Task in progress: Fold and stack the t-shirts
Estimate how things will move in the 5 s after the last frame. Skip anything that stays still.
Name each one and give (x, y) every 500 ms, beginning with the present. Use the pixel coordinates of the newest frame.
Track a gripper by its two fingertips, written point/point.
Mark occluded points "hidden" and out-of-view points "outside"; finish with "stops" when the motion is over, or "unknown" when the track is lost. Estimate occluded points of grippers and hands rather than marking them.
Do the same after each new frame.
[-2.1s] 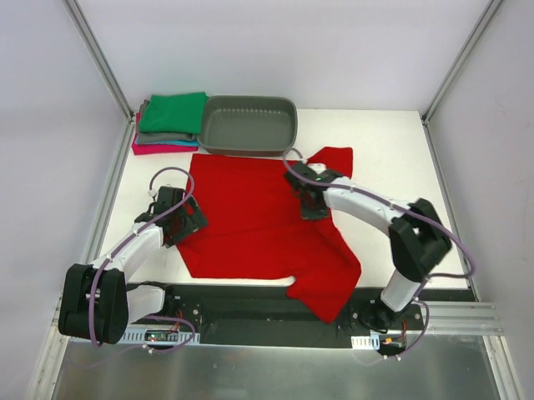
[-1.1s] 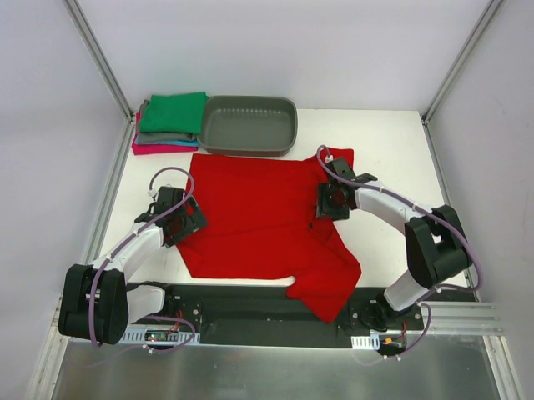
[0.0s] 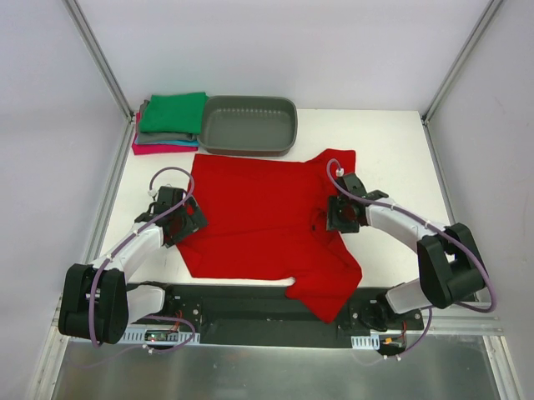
robot's right gripper: (329, 229)/(341, 230) (328, 231)/(331, 231) (333, 238)/(338, 238) (325, 238)/(332, 238) (326, 243)/(326, 243) (325, 267)/(325, 267) (315, 263)/(335, 258) (302, 232)/(326, 228) (301, 235)/(320, 232) (297, 227)/(313, 225) (292, 223)/(307, 221)

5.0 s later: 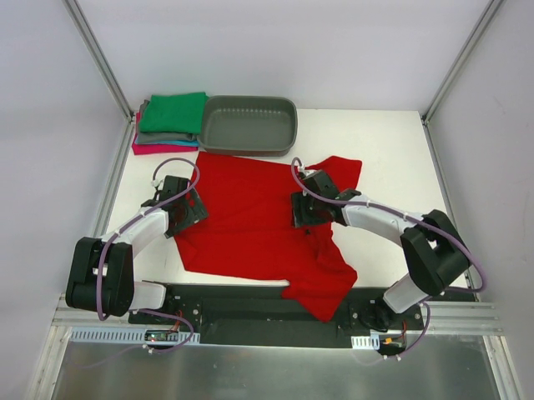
red t-shirt: (270, 227) (270, 226) (274, 224) (282, 222) (282, 221) (283, 221) stops
robot's right gripper: (293, 223)/(307, 221) (316, 225)/(316, 225) (354, 217)/(354, 217) (380, 210)/(381, 210) (365, 218)/(383, 221) (352, 231)/(354, 232) (390, 226)/(402, 229) (375, 228)/(392, 233) (381, 233)/(389, 237) (386, 241)/(398, 247) (380, 208)/(391, 209)

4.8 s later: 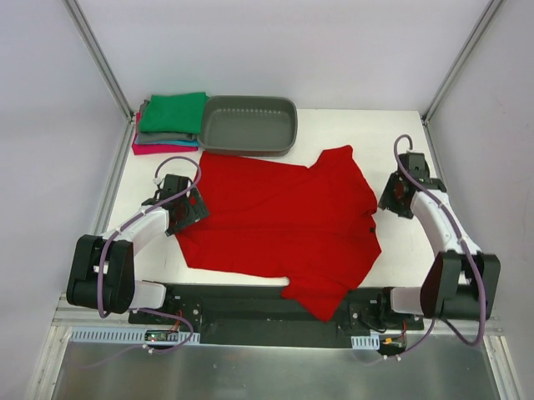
robot's left gripper: (181, 228)/(205, 216) (181, 228)/(205, 216) (181, 228)/(205, 216) (181, 228)/(205, 216) (181, 228)/(205, 216) (192, 229)/(215, 217) (197, 218)/(219, 205) (199, 247)/(224, 236) (160, 263)/(184, 243) (172, 270)/(194, 249) (168, 261)/(191, 242)
robot's right gripper: (385, 208)/(399, 214) (373, 211)/(383, 212) (371, 201)/(378, 200) (378, 199)/(378, 199) (387, 197)/(395, 196) (363, 184)/(391, 188) (330, 222)/(353, 228) (335, 232)/(359, 240) (341, 233)/(367, 241) (336, 240)/(362, 245) (328, 223)/(353, 228)

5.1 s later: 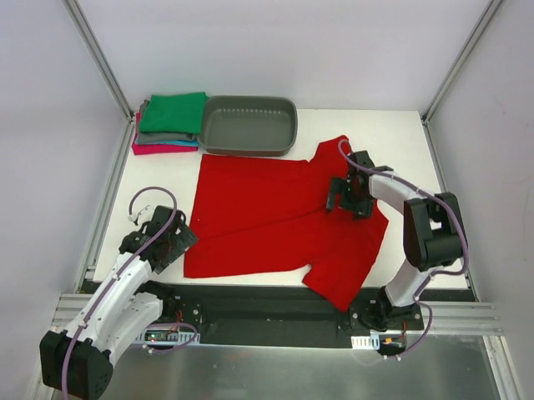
robot's left gripper: (168, 261)/(192, 242) (181, 272)/(203, 254) (199, 268)/(207, 261) (205, 268)/(207, 266) (202, 270)/(207, 266) (201, 271)/(203, 270) (202, 264)/(202, 264) (200, 256)/(200, 256) (198, 251)/(198, 251) stops
robot's right gripper: (329, 212)/(354, 218) (331, 192)/(355, 198) (364, 190)/(393, 200) (370, 220)/(398, 233) (368, 235)/(395, 248) (368, 235)/(396, 248) (360, 247)/(386, 259) (345, 273)/(368, 282) (345, 277)/(362, 283) (350, 277)/(360, 280) (349, 276)/(349, 276)

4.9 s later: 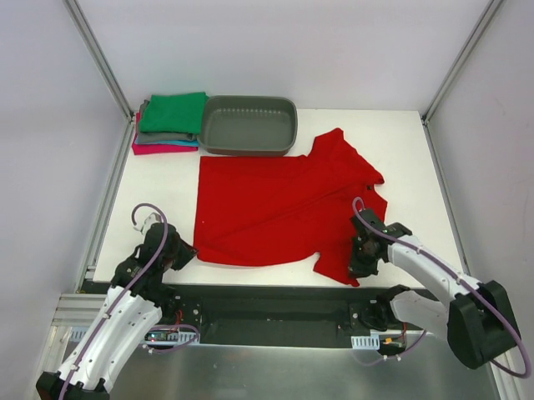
robot's left gripper: (197, 249)/(197, 249) (188, 248)/(188, 248) (185, 252)/(185, 252) (183, 241)/(183, 241) (183, 223)/(183, 223) (183, 216)/(183, 216) (190, 209)/(190, 209) (193, 204)/(193, 204) (196, 201)/(196, 200) (183, 200)/(204, 181) (218, 218)/(238, 204)
robot's right gripper: (351, 276)/(351, 276) (353, 293)/(353, 293) (356, 295)/(356, 295) (356, 256)/(356, 256) (353, 221)/(353, 221) (352, 207)/(352, 207) (355, 204)/(355, 204) (362, 206)/(362, 206) (359, 205)/(360, 206) (347, 195)/(374, 201) (323, 211)/(344, 220)

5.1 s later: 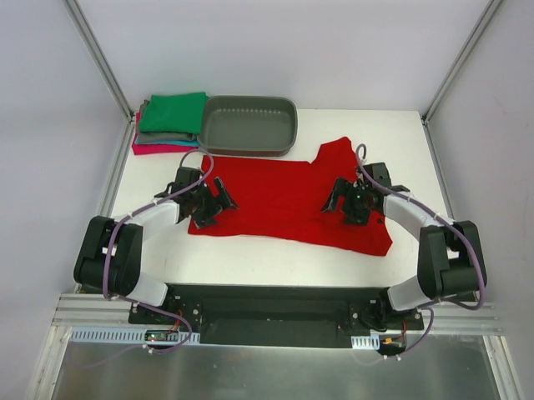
red t-shirt: (300, 199) (295, 198) (290, 198) (290, 198) (290, 198) (291, 206) (294, 219) (297, 233) stops
robot's left gripper: (218, 220)/(238, 206) (211, 221)/(232, 208) (207, 224)/(229, 212) (206, 226)/(228, 214) (204, 226)/(227, 215) (211, 215)/(233, 204) (211, 229)/(232, 218) (210, 254)/(229, 241) (206, 254)/(226, 240) (191, 226)/(215, 213) (185, 192)/(207, 180)
robot's right gripper: (322, 211)/(343, 220) (314, 184)/(333, 195) (316, 165)/(338, 175) (290, 190)/(313, 196) (298, 182)/(321, 185) (319, 206)/(340, 213) (327, 227)/(348, 239) (338, 249)/(360, 261) (335, 237)/(359, 248) (343, 202)/(369, 209) (328, 150)/(351, 157)

